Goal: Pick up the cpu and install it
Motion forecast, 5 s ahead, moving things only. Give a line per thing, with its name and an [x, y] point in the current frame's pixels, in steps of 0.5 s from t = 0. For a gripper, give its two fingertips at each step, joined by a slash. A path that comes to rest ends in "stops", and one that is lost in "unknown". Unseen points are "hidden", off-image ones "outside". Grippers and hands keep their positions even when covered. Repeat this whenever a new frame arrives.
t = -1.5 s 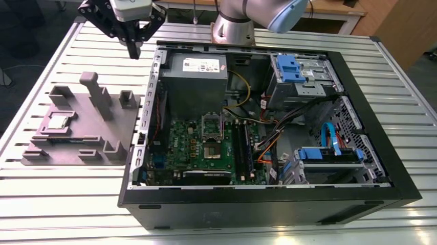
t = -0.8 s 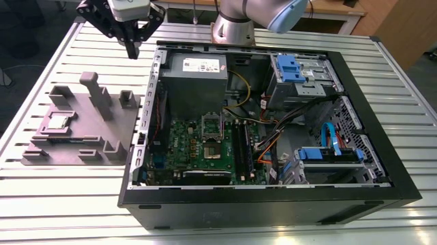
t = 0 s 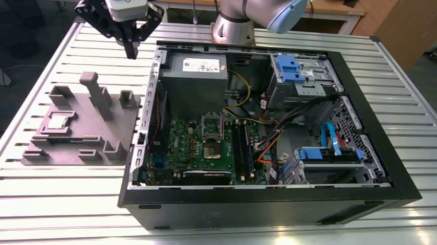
gripper: [134, 59]/[134, 59] [132, 59]/[132, 59] [129, 59]/[129, 59] [127, 59]/[127, 59] [126, 59]/[125, 59] [124, 59]/[124, 59] stops

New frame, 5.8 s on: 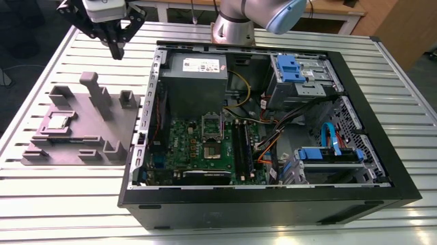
gripper: [120, 60]/[120, 60] [119, 60]/[119, 60] [119, 60]/[119, 60] [118, 60]/[118, 60] [117, 60]/[117, 60] [116, 60]/[116, 60] [116, 60]/[115, 60] [115, 60]/[114, 60] [113, 60]/[113, 60] stops

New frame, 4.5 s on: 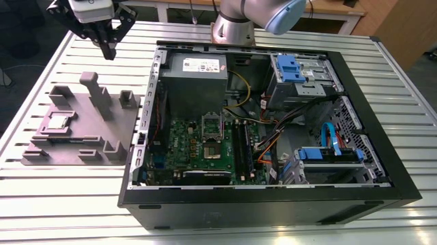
gripper: [112, 60]/[112, 60] [110, 60]/[110, 60] [109, 60]/[109, 60] [107, 61]/[107, 61] [106, 61]/[106, 61] [105, 61]/[104, 61] [103, 61]/[103, 61] [102, 61]/[102, 61] [100, 61]/[100, 61] [98, 61]/[98, 61] [96, 61]/[96, 61]

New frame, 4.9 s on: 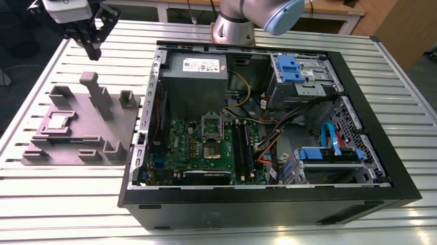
gripper: [97, 61]/[97, 61] [96, 61]/[96, 61] [95, 61]/[95, 61] [94, 61]/[94, 61] [93, 61]/[93, 61] [92, 61]/[92, 61] [90, 61]/[90, 61] [87, 61]/[87, 61] [82, 61]/[82, 61] [80, 61]/[80, 61] [77, 61]/[77, 61]

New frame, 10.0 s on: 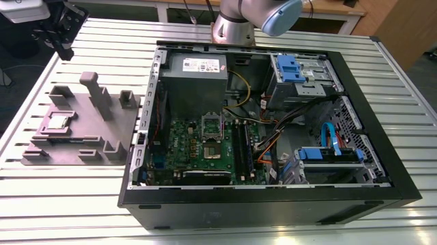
gripper: [69, 61]/[69, 61] [69, 61]/[69, 61] [69, 62]/[68, 62] [68, 62]/[67, 62] [66, 62]/[66, 62] [63, 62]/[63, 62] [60, 62]/[60, 62] [57, 62]/[57, 62] stops

